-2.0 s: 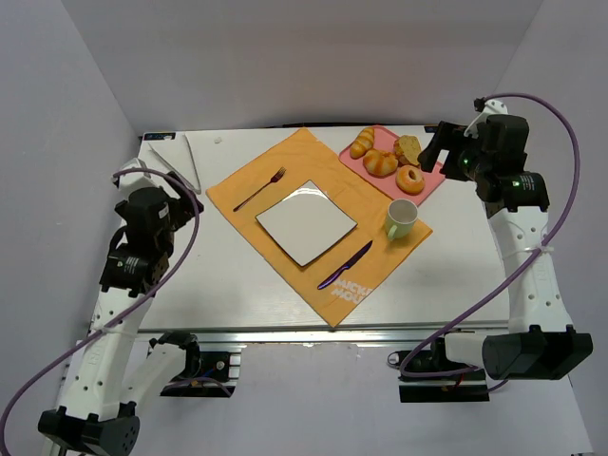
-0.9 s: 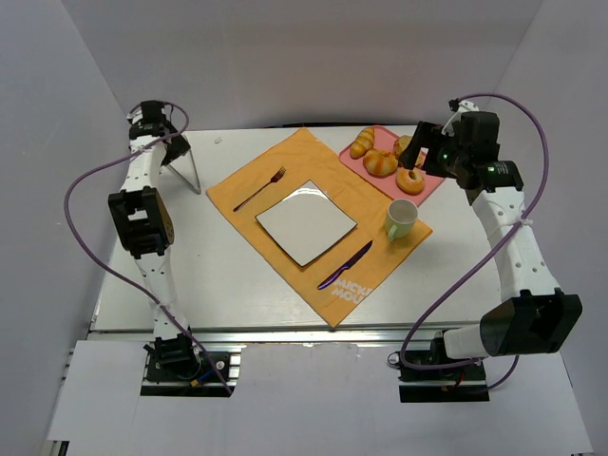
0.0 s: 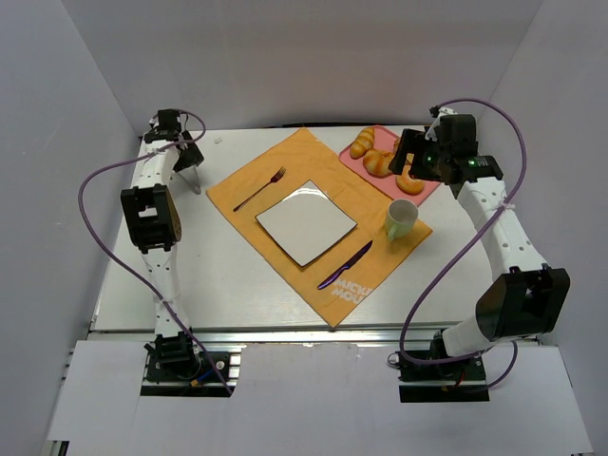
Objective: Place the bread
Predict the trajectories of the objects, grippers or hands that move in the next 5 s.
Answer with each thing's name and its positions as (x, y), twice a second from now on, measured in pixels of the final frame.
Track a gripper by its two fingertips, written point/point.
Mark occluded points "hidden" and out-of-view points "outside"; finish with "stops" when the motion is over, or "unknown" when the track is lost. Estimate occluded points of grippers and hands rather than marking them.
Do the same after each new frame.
metal tongs: (178, 163) (178, 163) (181, 162) (178, 146) (241, 126) (306, 141) (340, 161) (356, 162) (353, 164) (348, 167) (344, 169)
robot's left gripper: (172, 177)/(195, 166) (173, 181)/(196, 171) (174, 178)/(194, 167) (176, 173)/(188, 167) (225, 118)/(240, 114) (300, 150)/(315, 152) (331, 177)/(346, 185) (346, 169)/(361, 179) (352, 165)/(363, 162) (345, 171)/(353, 161) (340, 182)/(347, 170)
robot's right gripper: (390, 166)/(419, 171) (385, 168)/(415, 172) (382, 169)/(411, 172) (379, 167)/(408, 171) (402, 155)/(435, 161) (429, 170)/(464, 180) (431, 181)/(466, 191) (430, 181)/(465, 191) (426, 186)/(459, 197) (427, 187)/(458, 203) (429, 186)/(459, 203)

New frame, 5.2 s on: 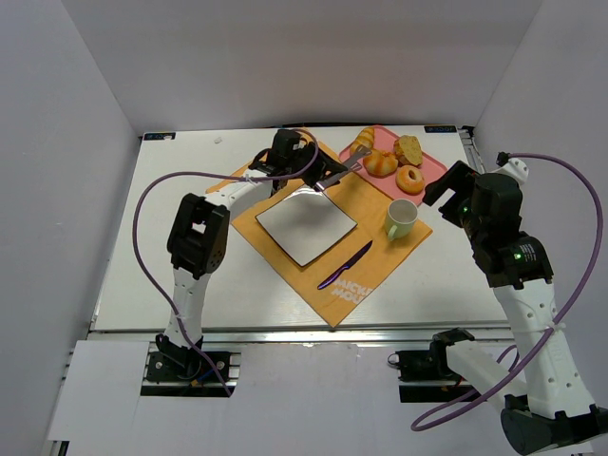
metal tongs: (343, 169) (344, 170) (344, 172) (347, 174) (350, 174) (354, 175) (354, 173) (347, 169) (336, 169) (312, 198) (288, 228)
round bread roll: (381, 162) (381, 162) (381, 162) (381, 162) (381, 162) (381, 162) (380, 162) (375, 160) (364, 157) (343, 189) (321, 221)
robot's left gripper: (339, 182)/(347, 169) (340, 183)/(347, 170) (340, 186)/(348, 172) (342, 183)/(350, 170) (345, 187)/(354, 174) (350, 189)/(358, 176) (353, 184)/(357, 177) (348, 177)/(352, 172) (336, 174)/(341, 169) (290, 237)/(295, 233) (274, 256)/(289, 247)
robot's right gripper: (429, 186)/(459, 203) (430, 185)/(459, 203) (430, 186)/(460, 204) (430, 187)/(460, 205) (431, 187)/(460, 205) (430, 187)/(460, 205) (429, 187)/(459, 205) (430, 180)/(461, 196) (424, 179)/(456, 194) (412, 190)/(443, 200) (407, 195)/(438, 205)

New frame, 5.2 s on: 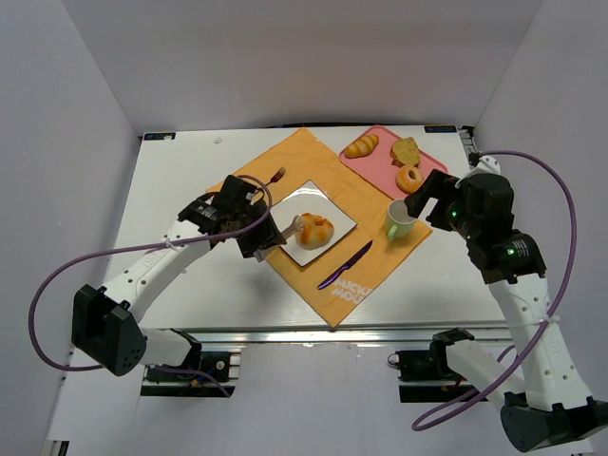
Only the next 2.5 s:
metal tongs: (280, 237) (248, 198) (199, 149) (173, 157) (167, 175) (165, 177)
robot's left gripper: (268, 252)/(285, 242) (249, 221)/(265, 212) (187, 165)/(202, 158) (161, 179)/(173, 175) (160, 190)/(181, 184) (126, 161)/(153, 138)
robot's right gripper: (407, 198)/(438, 208) (404, 199)/(434, 209) (393, 190)/(422, 199) (389, 192)/(418, 201) (387, 194)/(416, 203) (390, 190)/(420, 197)

